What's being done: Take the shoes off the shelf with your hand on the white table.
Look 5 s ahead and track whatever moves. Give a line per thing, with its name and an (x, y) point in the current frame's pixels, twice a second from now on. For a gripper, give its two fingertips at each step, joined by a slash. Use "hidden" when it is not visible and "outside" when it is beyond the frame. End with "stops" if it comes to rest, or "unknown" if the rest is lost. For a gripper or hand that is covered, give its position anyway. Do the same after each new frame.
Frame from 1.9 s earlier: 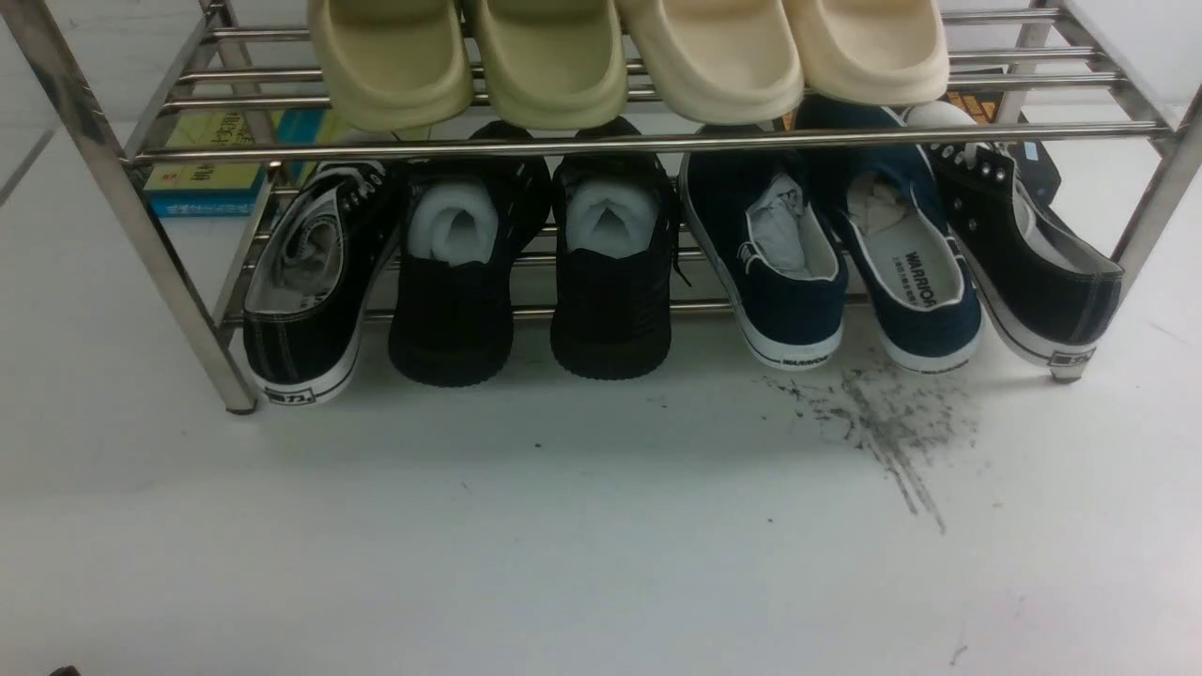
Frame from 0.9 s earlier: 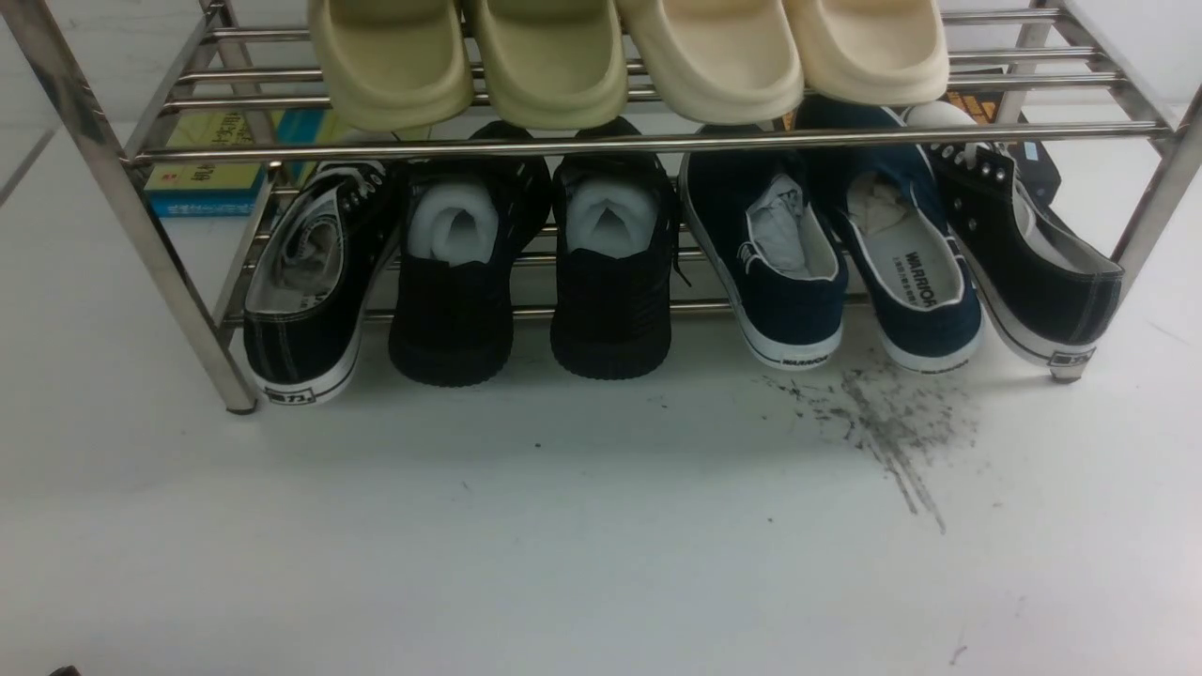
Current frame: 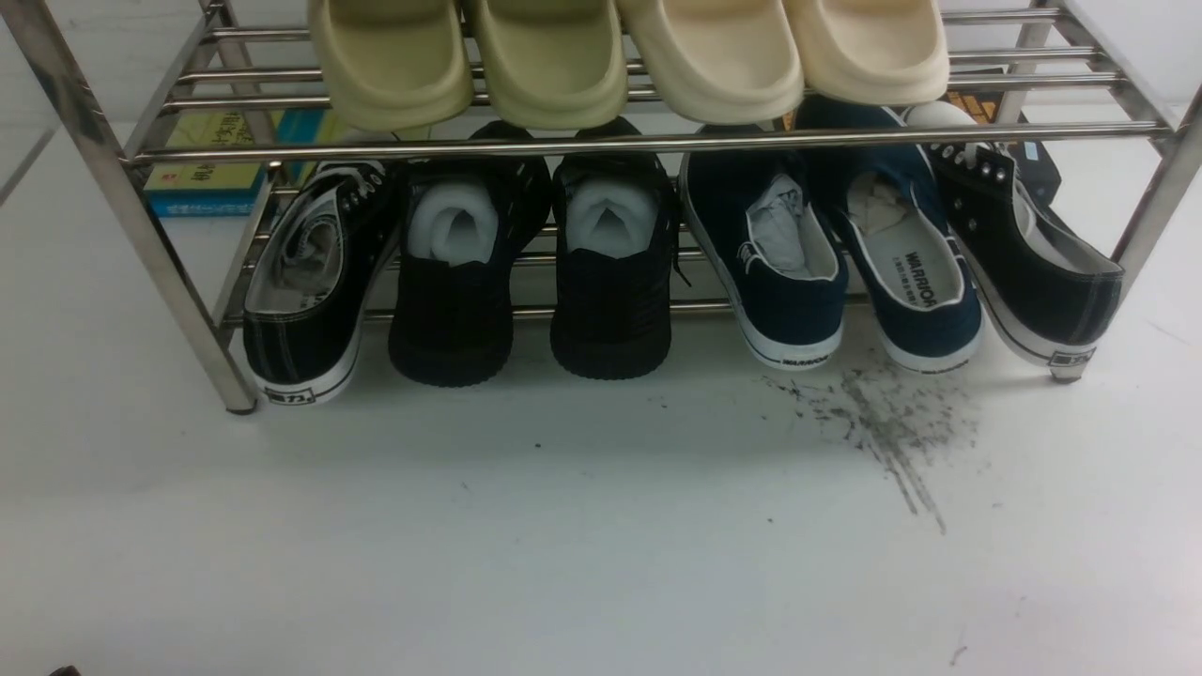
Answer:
navy slip-on shoe with beige stuffing: (890, 238) (890, 238) (890, 238) (890, 238) (890, 238) (890, 238) (893, 241) (930, 241) (1006, 236) (1068, 343) (989, 565)
robot's right gripper: outside outside outside (1164, 479)/(1169, 479) (939, 337)/(964, 324) (868, 311)/(918, 274) (874, 324)/(898, 305) (932, 301)/(937, 298) (987, 276)/(993, 273) (1127, 298)/(1134, 295) outside

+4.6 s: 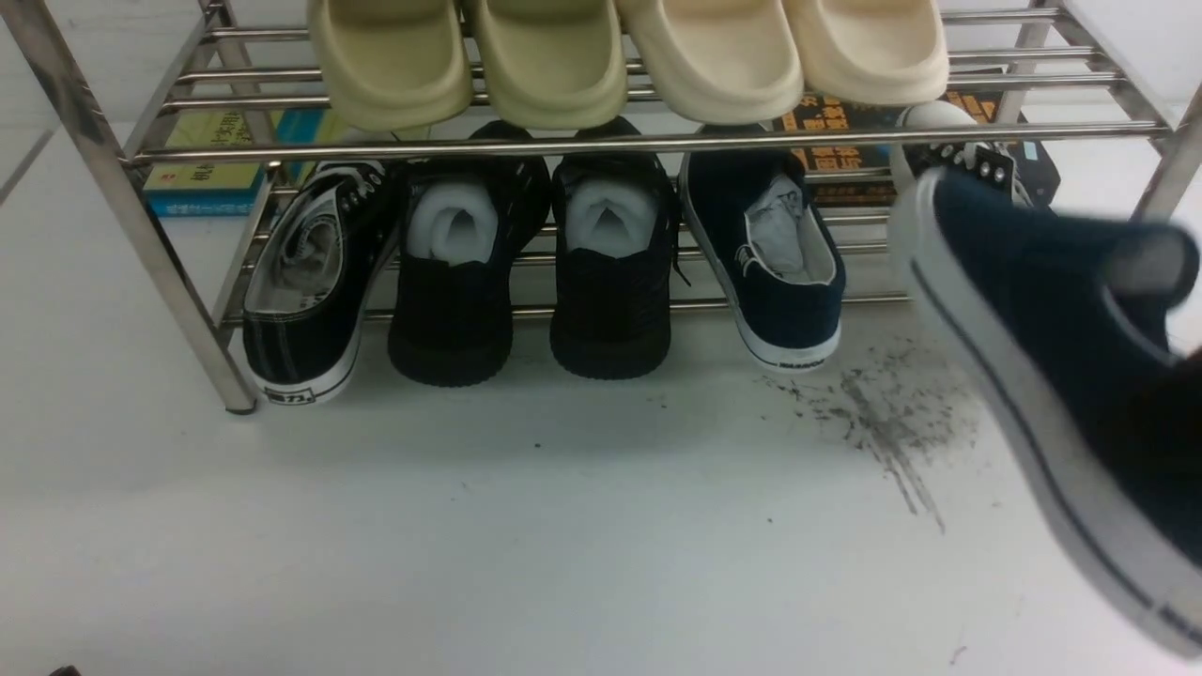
navy slip-on shoe with beige stuffing: (1074, 398) (967, 607) (872, 580) (797, 560) stops
robot's right gripper: (1104, 424)/(1109, 421) outside outside outside outside outside outside (814, 483)/(871, 438) (977, 419)/(977, 419) (784, 283)/(811, 277) (703, 273)/(768, 250)

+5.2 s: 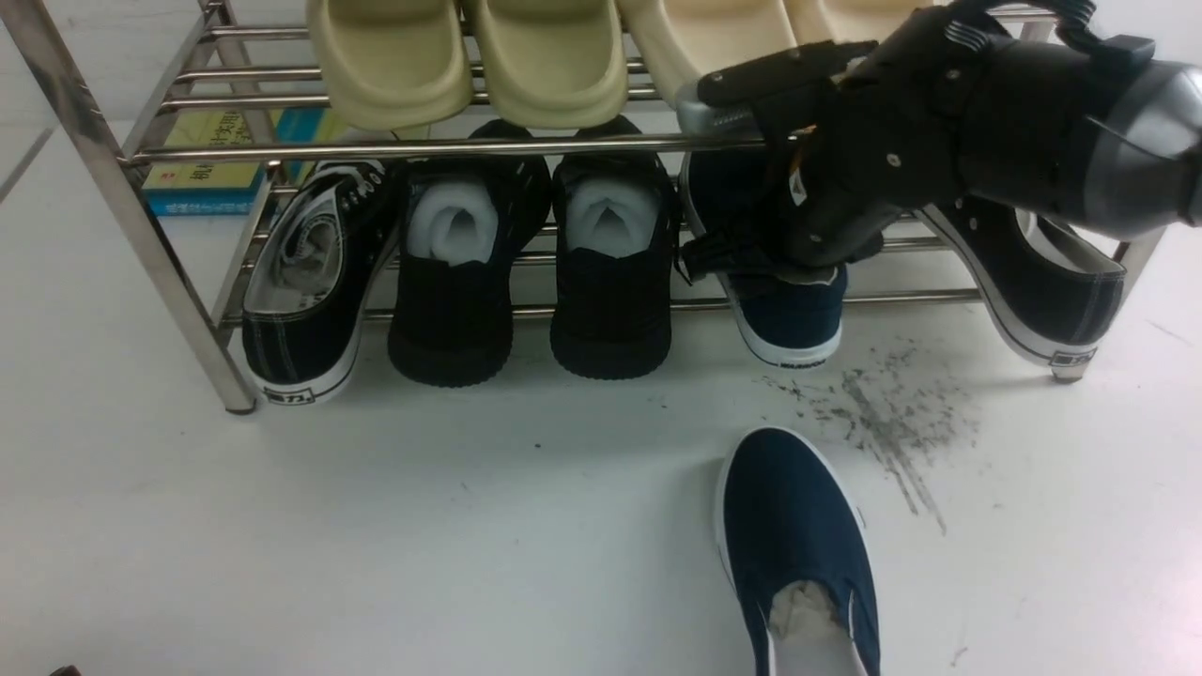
navy slip-on shoe with white stuffing: (763, 250) (785, 256) (885, 276) (911, 380) (783, 522) (648, 560) (637, 552) stops
robot's right gripper: (725, 273)/(788, 255) (720, 291)/(757, 280) (823, 265)/(831, 263) (872, 316)/(881, 313) outside (582, 664)/(593, 659) (564, 647)/(579, 642) (517, 671)/(597, 634) (618, 354)/(634, 338) outside (1095, 577)/(1095, 575)

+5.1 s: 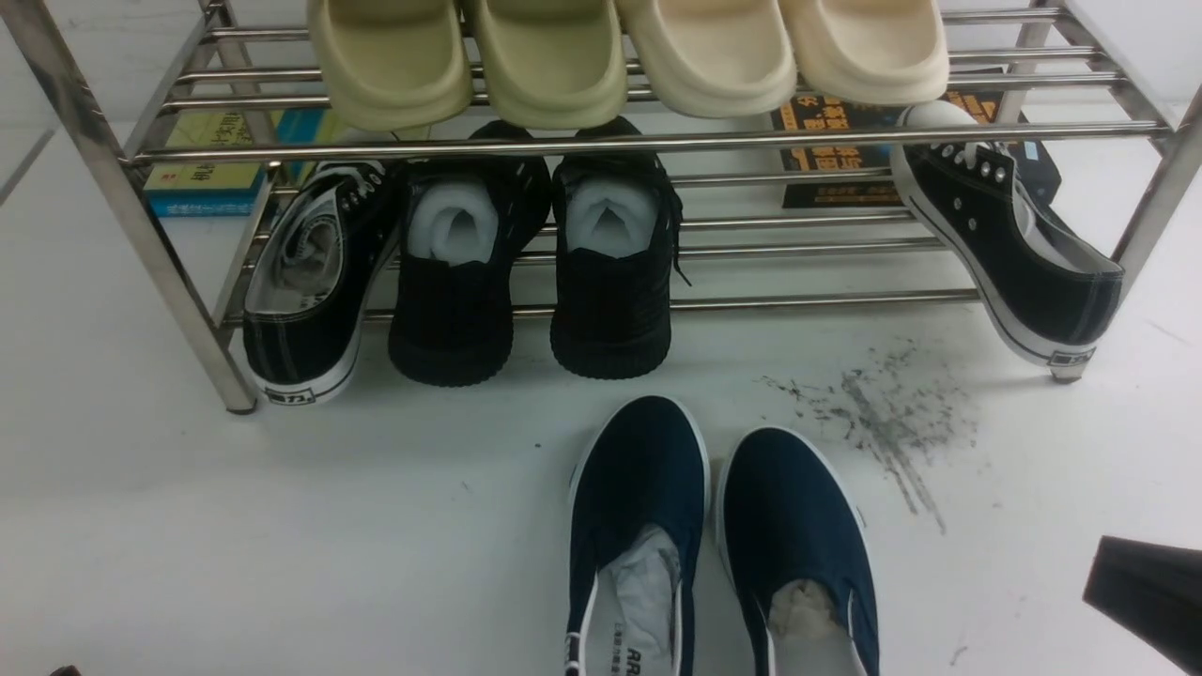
robot's right gripper: (1082, 588)/(1083, 586) (1076, 593)/(1077, 589) (1124, 584)/(1127, 579) outside outside outside stops

